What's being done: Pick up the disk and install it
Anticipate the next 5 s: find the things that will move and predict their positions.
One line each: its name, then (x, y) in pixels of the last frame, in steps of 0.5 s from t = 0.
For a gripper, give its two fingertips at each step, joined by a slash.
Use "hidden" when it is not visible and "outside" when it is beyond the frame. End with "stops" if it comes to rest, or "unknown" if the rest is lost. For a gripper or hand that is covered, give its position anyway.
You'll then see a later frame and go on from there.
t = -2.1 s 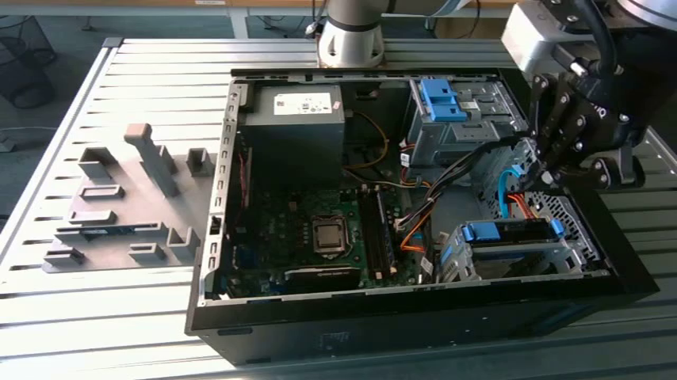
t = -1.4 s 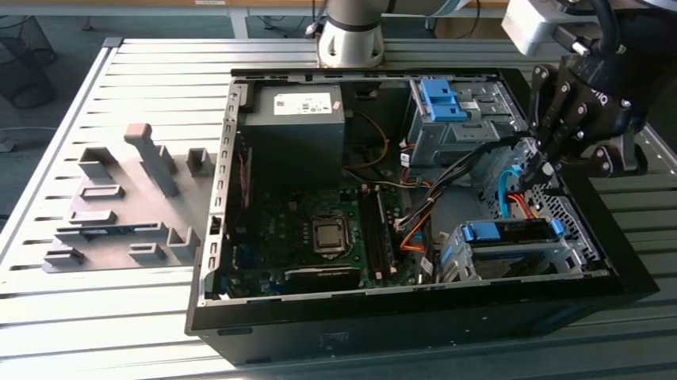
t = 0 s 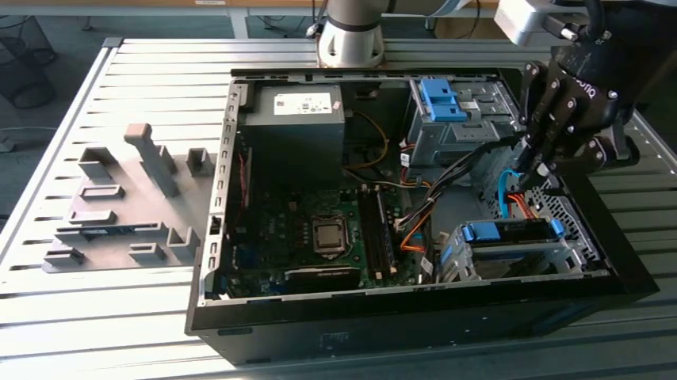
gripper: (526, 169)/(532, 180) (524, 170)/(531, 181) (523, 173)/(529, 183) (522, 175)/(529, 186) (524, 184)/(527, 188) (524, 184)/(527, 189) (523, 185)/(525, 189) (521, 183)/(523, 187) (522, 192)/(524, 196) stops

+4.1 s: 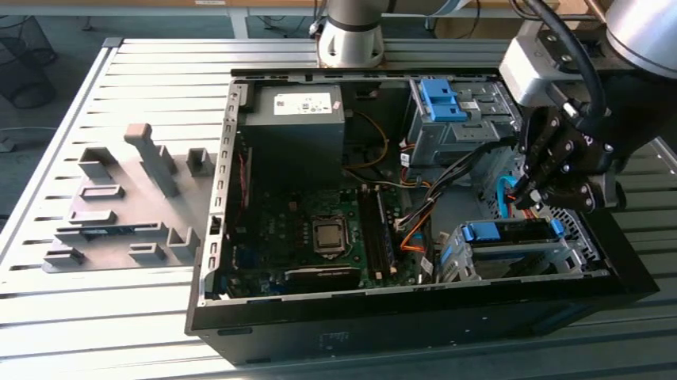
gripper: (522, 194)/(524, 199) (520, 190)/(521, 195) (519, 191)/(521, 196) (519, 195)/(520, 199) (519, 201)/(521, 206) (518, 207)/(520, 211) (517, 209)/(519, 214) stops

